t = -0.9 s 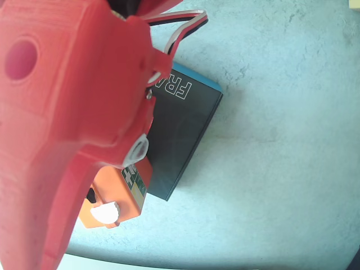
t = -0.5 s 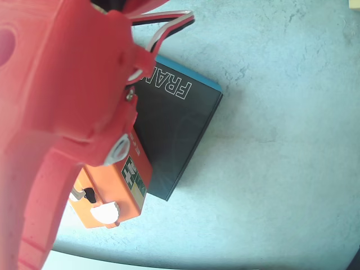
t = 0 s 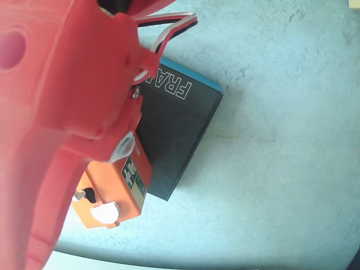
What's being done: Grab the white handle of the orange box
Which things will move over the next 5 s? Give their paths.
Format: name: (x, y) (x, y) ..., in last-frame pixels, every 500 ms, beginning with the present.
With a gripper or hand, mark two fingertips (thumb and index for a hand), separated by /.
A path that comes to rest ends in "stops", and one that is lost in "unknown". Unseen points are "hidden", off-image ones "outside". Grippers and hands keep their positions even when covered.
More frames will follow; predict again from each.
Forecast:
orange first aid box with white handle: (93, 144) (93, 144) (93, 144) (94, 142) (98, 133) (100, 130) (101, 130) (99, 134) (100, 134) (93, 146) (83, 161)
red robot gripper: (8, 269)/(35, 269) (82, 182)/(102, 160) (84, 160)/(102, 141) (85, 146)/(102, 128) (79, 164)/(98, 145) (74, 177)/(94, 156) (71, 188)/(89, 164) (57, 193)/(78, 168) (61, 180)/(76, 163) (40, 201)/(52, 188) (12, 231)/(22, 221)
hand on the left: outside outside outside (21, 106)/(27, 79) (27, 105)/(28, 83) (22, 97)/(22, 76) (9, 82)/(12, 61) (5, 71)/(3, 57) outside outside outside
hand on the right: outside outside outside outside outside outside (357, 186)/(345, 226) (358, 202)/(347, 236) outside outside outside

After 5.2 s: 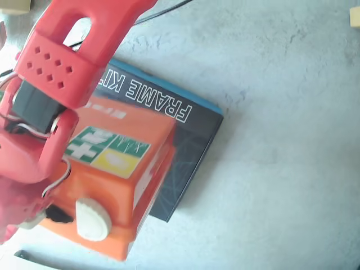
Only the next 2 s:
orange first aid box with white handle: (79, 168) (101, 219) (107, 183) (101, 190) (99, 197)

